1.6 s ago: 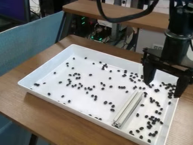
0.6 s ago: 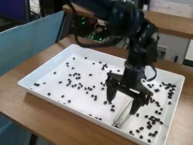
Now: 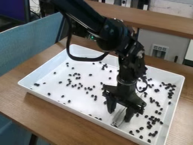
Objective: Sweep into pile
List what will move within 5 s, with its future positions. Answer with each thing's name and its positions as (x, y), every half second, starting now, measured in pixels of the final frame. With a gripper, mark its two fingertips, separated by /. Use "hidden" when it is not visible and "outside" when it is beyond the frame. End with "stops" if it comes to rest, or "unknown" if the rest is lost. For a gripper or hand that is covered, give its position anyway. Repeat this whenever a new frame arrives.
silver aluminium bar: (128, 108) (120, 98) (112, 88) (104, 78) (132, 88) (163, 104) (164, 104) (153, 100) (125, 94) (96, 89) (67, 83)
black beans: (121, 93) (121, 93) (121, 93) (121, 93) (121, 93) (121, 93) (121, 93) (120, 93) (116, 92) (112, 90) (108, 89)
black robot gripper: (111, 113)/(127, 122) (105, 103)/(119, 111) (99, 93)/(111, 100) (93, 83)/(103, 89) (120, 95)/(131, 101) (150, 112)/(162, 117) (152, 113)/(165, 117) (142, 108)/(154, 112) (115, 102)/(126, 105) (85, 95)/(96, 99) (55, 89)/(66, 92)

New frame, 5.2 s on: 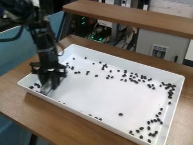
silver aluminium bar: (55, 81) (102, 90) (149, 98) hidden (192, 117) (177, 108) (164, 101) (164, 105) (160, 110) (134, 102) (106, 92)
black robot gripper: (43, 86)/(54, 90) (91, 97)/(102, 100) (138, 107)/(150, 110) (179, 138)/(187, 139) (185, 129)/(192, 132) (166, 115)/(178, 118) (152, 110)/(166, 113) (154, 115)/(167, 118) (150, 120)/(163, 123) (123, 110)/(135, 113) (95, 98)/(106, 101)

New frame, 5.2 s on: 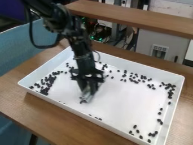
silver aluminium bar: (94, 87) (65, 79) (58, 82) (109, 77) (148, 87) (165, 93) (157, 93) (140, 89) (111, 77) (83, 77) (60, 74)
black beans: (102, 87) (100, 86) (99, 86) (99, 86) (99, 86) (99, 86) (98, 86) (97, 85) (93, 84) (89, 83) (85, 83)
black robot gripper: (83, 92)/(93, 95) (53, 85)/(63, 88) (47, 86)/(58, 89) (98, 82)/(107, 86) (136, 91)/(145, 95) (152, 97)/(163, 101) (144, 98)/(155, 101) (128, 95)/(138, 96) (101, 84)/(111, 83) (73, 84)/(83, 84) (51, 79)/(60, 80)

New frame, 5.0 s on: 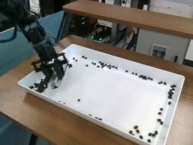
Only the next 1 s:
silver aluminium bar: (60, 74) (88, 70) (133, 80)
black robot gripper: (51, 79)/(60, 80) (77, 76)/(87, 77) (120, 85)/(130, 88)

